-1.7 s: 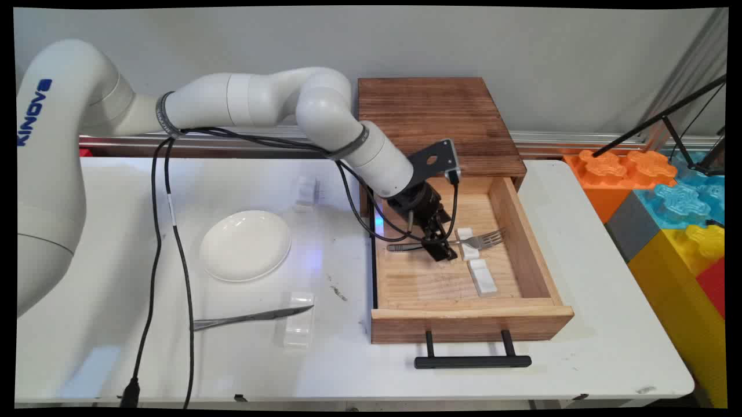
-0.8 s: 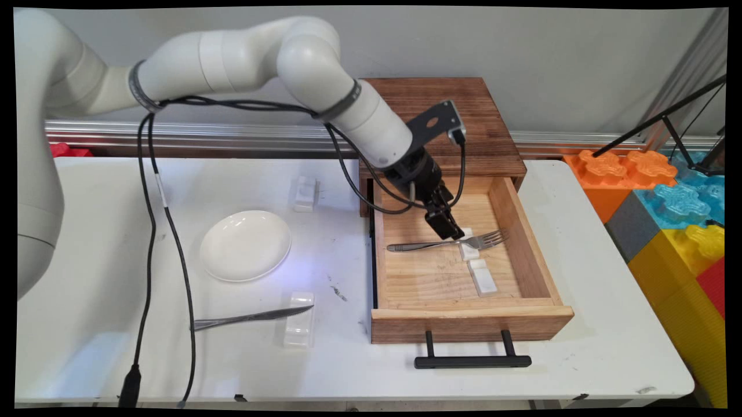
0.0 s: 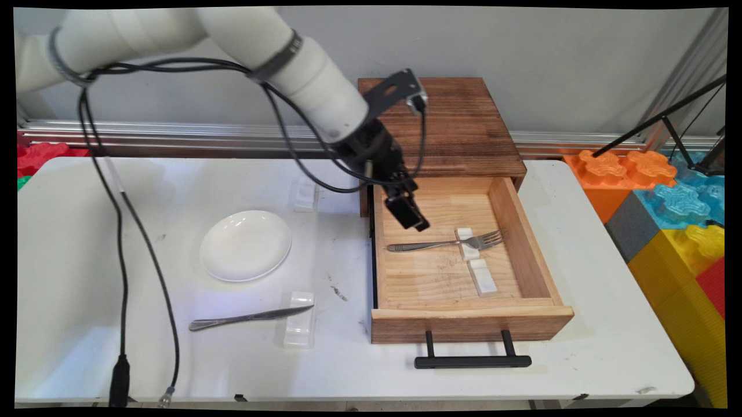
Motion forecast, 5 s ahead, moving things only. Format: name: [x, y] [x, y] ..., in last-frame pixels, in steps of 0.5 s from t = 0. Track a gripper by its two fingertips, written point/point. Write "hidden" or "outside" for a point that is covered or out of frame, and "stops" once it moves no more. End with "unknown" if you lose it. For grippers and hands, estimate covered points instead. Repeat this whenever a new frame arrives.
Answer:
black robot gripper: [424, 227]/[414, 189] [365, 232]/[360, 192] [309, 242]/[309, 199] [257, 263]/[263, 219] [237, 291]/[244, 246] [228, 317]/[236, 270] [235, 329]/[243, 282] [241, 334]/[249, 289] [244, 332]/[251, 294] [247, 328]/[254, 299] [250, 321]/[255, 300]

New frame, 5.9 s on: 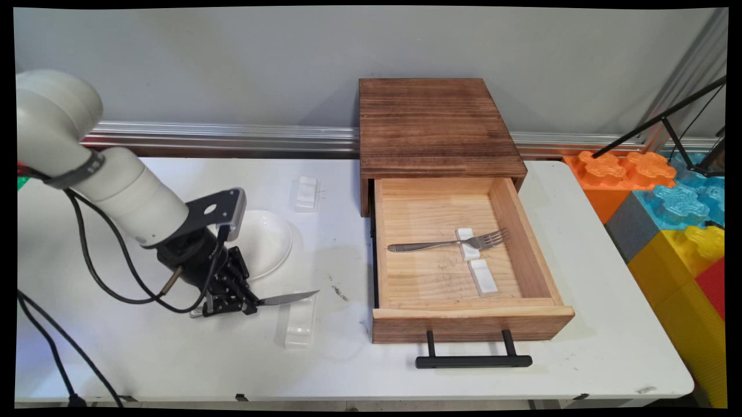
silver table knife: [255, 303] [274, 279] [298, 256] [340, 243] [383, 241] [424, 240] [454, 240] [464, 246] [461, 258] [457, 269] [457, 275]
black robot gripper: [254, 308]/[256, 302] [273, 285]/[275, 278] [298, 262]/[299, 255] [338, 248]/[339, 240] [381, 247]/[381, 239] [422, 246]/[421, 237] [452, 247]/[450, 238] [461, 253]/[460, 245] [458, 264]/[457, 256] [455, 274]/[454, 267] [455, 280]/[453, 273]

